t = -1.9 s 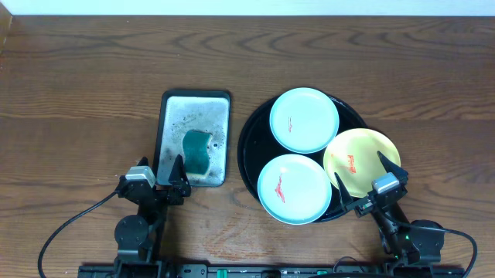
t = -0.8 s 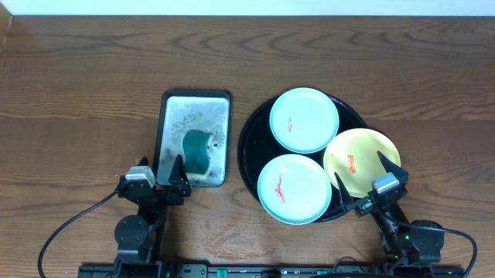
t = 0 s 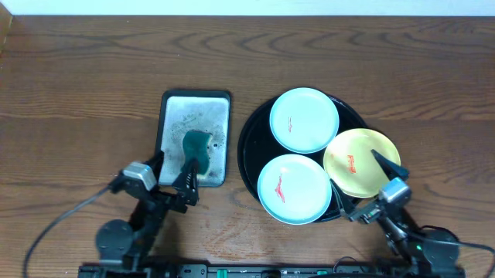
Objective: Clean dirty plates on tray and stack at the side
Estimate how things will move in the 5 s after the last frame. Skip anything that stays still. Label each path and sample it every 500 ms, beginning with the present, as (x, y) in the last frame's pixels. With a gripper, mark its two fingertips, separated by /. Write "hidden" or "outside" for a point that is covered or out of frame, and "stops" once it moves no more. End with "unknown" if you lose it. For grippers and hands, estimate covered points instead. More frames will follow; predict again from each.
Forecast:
green and yellow sponge: (196, 152) (196, 153) (198, 155) (199, 156) (196, 158) (197, 154) (202, 138) (213, 120) (257, 118) (278, 122) (269, 129)
light blue plate with small stain: (304, 120) (304, 120) (304, 120) (304, 120) (304, 120) (303, 120) (299, 123) (295, 125) (292, 127) (290, 128) (287, 129)
light blue plate with large stain: (294, 189) (294, 189) (294, 189) (294, 189) (294, 189) (294, 190) (294, 191) (295, 192) (298, 194) (300, 195) (301, 197)
robot's left gripper: (162, 151)/(193, 157) (170, 134)/(201, 131) (183, 149)/(207, 146) (199, 156)/(201, 156) (183, 144)/(203, 142) (194, 158)/(196, 158) (191, 140)/(193, 140) (210, 116)/(212, 116) (269, 107)/(271, 106) (284, 125)/(285, 124) (256, 129)/(258, 129)
robot's right gripper: (332, 178)/(371, 152) (339, 142)/(375, 123) (332, 129)/(363, 118) (337, 124)/(363, 117) (337, 108)/(367, 105) (330, 107)/(359, 106) (326, 115)/(343, 114) (328, 123)/(328, 123) (321, 124)/(321, 124) (321, 124)/(321, 124) (317, 128)/(317, 128)

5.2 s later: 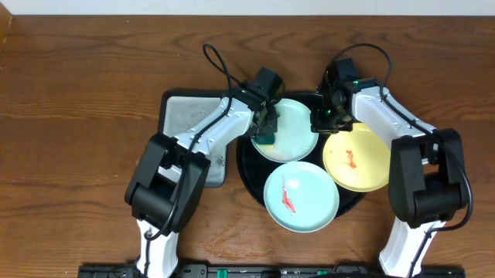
green and yellow sponge: (266, 129) (295, 130) (287, 135) (265, 125) (269, 130) (272, 134) (238, 129) (203, 124) (195, 137) (186, 151) (186, 151)
light blue plate with small stain: (285, 130) (286, 130) (285, 130) (285, 130) (285, 130) (285, 130) (289, 131) (292, 131) (298, 127) (305, 124) (300, 115)
robot's left gripper: (263, 125)/(264, 125) (297, 130)/(298, 129) (278, 136)/(280, 136) (260, 121)/(262, 121) (294, 133)/(296, 133) (267, 133)/(269, 133) (257, 110)/(259, 110) (198, 118)/(202, 118) (170, 139)/(189, 133) (159, 131)/(189, 121) (158, 131)/(190, 121)
robot's right gripper: (317, 128)/(317, 128) (318, 129)/(318, 129) (318, 129)/(318, 129) (318, 129)/(318, 129) (318, 130)/(318, 130) (318, 131)/(318, 131) (318, 131)/(318, 131) (326, 131)/(326, 131) (334, 106)/(334, 106) (328, 101)/(328, 101) (320, 102)/(320, 102)

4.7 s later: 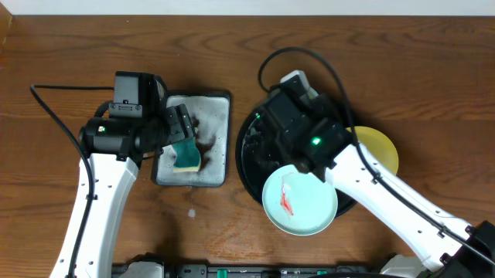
light blue plate with small stain: (302, 117) (299, 114) (299, 114) (299, 114) (299, 114) (299, 108) (323, 126) (331, 131) (331, 131) (328, 130) (327, 123)
robot's right gripper: (320, 103)/(320, 103) (321, 101)/(321, 101) (321, 101)/(321, 101) (321, 101)/(321, 101) (323, 100)/(323, 100) (319, 95)/(319, 95) (345, 91)/(345, 91) (411, 99)/(413, 100) (362, 135)/(380, 143) (354, 135)/(361, 138) (361, 128)/(361, 128)

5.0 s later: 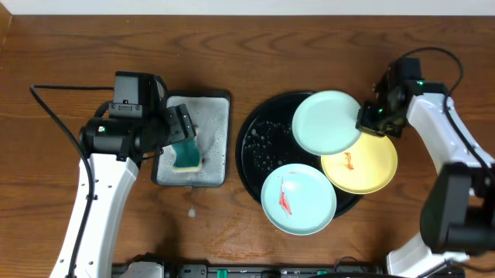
light blue plate with small stain: (327, 123) (340, 93) (309, 91) (329, 86) (428, 97) (442, 138) stops
light blue plate with large stain: (299, 199) (299, 199) (299, 199) (299, 199) (299, 199) (299, 199) (299, 199) (299, 199) (290, 185) (284, 164) (281, 159)
robot's right gripper: (361, 128)/(361, 128) (377, 89)/(377, 89) (336, 87)/(336, 87) (365, 86)/(365, 86) (468, 115)/(468, 115) (472, 156)/(475, 162) (411, 120)/(427, 131) (323, 189)/(341, 190) (327, 202)/(330, 202) (317, 153)/(317, 153) (312, 159)/(318, 160)

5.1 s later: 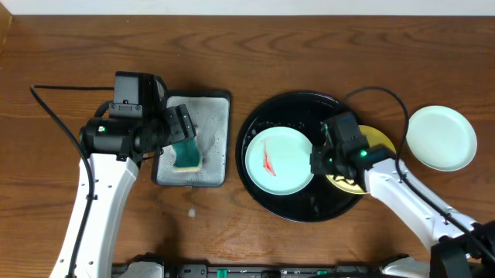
green and yellow sponge: (186, 151) (186, 151) (190, 153) (189, 153) (189, 152) (188, 154) (192, 146) (199, 138) (211, 131) (246, 136) (271, 153)
robot's left gripper: (158, 131)/(190, 121) (161, 134)/(190, 125) (179, 156)/(194, 151) (187, 155)/(189, 154) (184, 153)/(194, 150) (186, 158)/(188, 158) (186, 128)/(188, 128) (186, 128)/(188, 127) (211, 134)/(214, 133) (250, 137)/(252, 137) (280, 160)/(282, 159)
robot's right gripper: (314, 158)/(321, 159) (324, 139)/(334, 138) (323, 139)/(332, 138) (323, 139)/(331, 138) (322, 145)/(333, 143) (321, 165)/(330, 164) (312, 186)/(322, 187) (312, 160)/(321, 160) (319, 158)/(319, 158) stops

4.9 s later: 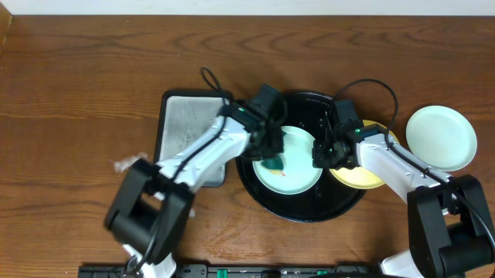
green and yellow sponge: (272, 153) (268, 155) (265, 155) (287, 156) (289, 160) (279, 153) (277, 140) (283, 144) (276, 149) (258, 149) (219, 136)
light blue plate with large stain: (287, 160) (286, 159) (284, 158) (284, 155) (284, 155) (283, 154) (282, 152) (282, 155) (282, 157) (282, 158) (294, 152)
yellow plate: (364, 154) (361, 157) (359, 160) (359, 165) (359, 165) (359, 165) (358, 168) (358, 168) (358, 168) (358, 166) (360, 163)
robot's left gripper: (275, 154)/(277, 154) (286, 165)/(288, 165) (255, 154)/(257, 154) (292, 147)/(294, 147) (296, 166)/(298, 165) (256, 151)/(258, 151) (277, 136)/(279, 136) (300, 158)/(301, 158) (276, 148)/(278, 148) (251, 150)/(253, 150) (222, 115)/(224, 114)
robot's right gripper: (320, 159)/(320, 159) (320, 159)/(320, 159) (316, 161)/(316, 161) (317, 161)/(317, 161) (317, 161)/(317, 161) (316, 161)/(316, 161) (315, 161)/(315, 161) (316, 161)/(316, 161) (316, 161)/(316, 161) (315, 161)/(315, 161) (329, 151)/(329, 151)

